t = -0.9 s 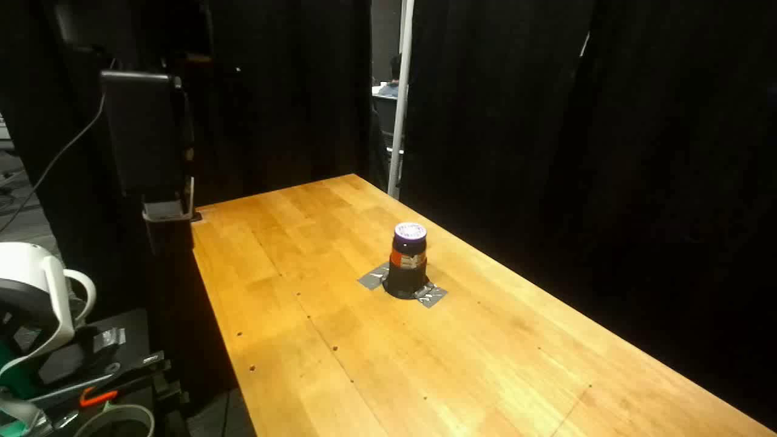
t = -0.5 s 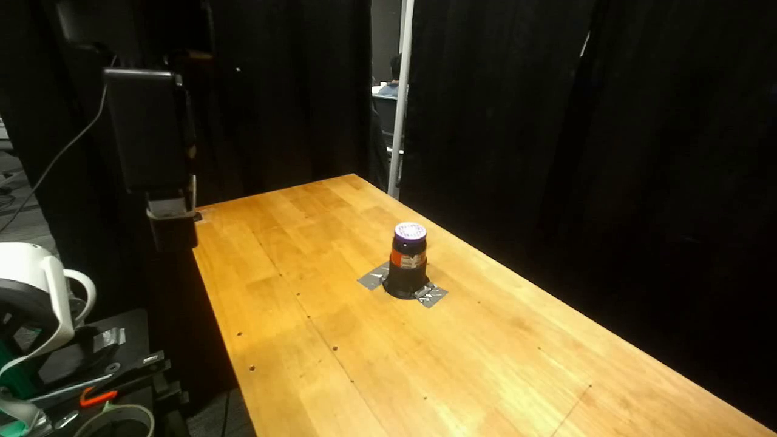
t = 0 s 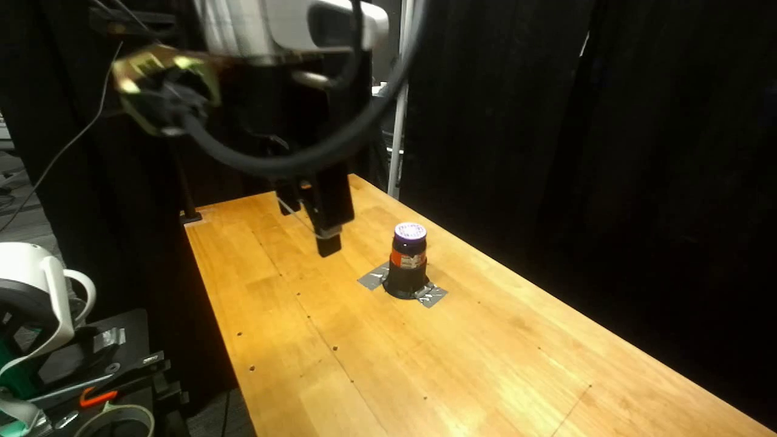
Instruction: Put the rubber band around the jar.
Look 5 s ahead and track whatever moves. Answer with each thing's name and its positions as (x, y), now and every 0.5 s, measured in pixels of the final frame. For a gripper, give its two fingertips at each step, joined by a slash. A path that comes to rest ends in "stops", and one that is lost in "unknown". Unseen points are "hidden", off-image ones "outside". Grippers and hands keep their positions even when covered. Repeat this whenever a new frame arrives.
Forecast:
thin tan rubber band: (306, 218) (359, 225) (392, 226) (422, 226) (426, 225) (419, 227) (408, 233) (398, 239) (389, 245) (387, 251) (395, 254)
gripper: (328, 252)/(291, 215) (380, 248)/(341, 218) (415, 250)/(381, 226) (445, 245)/(409, 227) (445, 241)/(411, 223) (435, 243)/(402, 225) (425, 253)/(391, 235) (414, 259)/(376, 244) (401, 266)/(362, 251) (395, 265)/(369, 258) (385, 268)/(379, 267)

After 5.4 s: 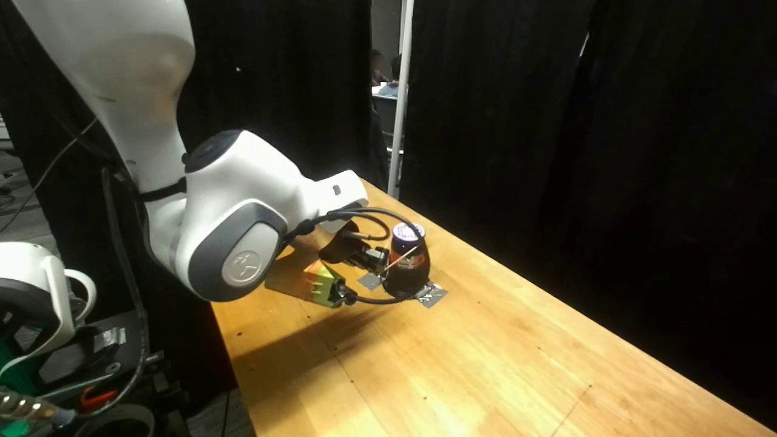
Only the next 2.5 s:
gripper: (384, 271)/(378, 269) (365, 263)/(359, 262) (386, 235)/(381, 235) (393, 222)/(385, 223) (407, 229)/(378, 234) (427, 204)/(384, 213)

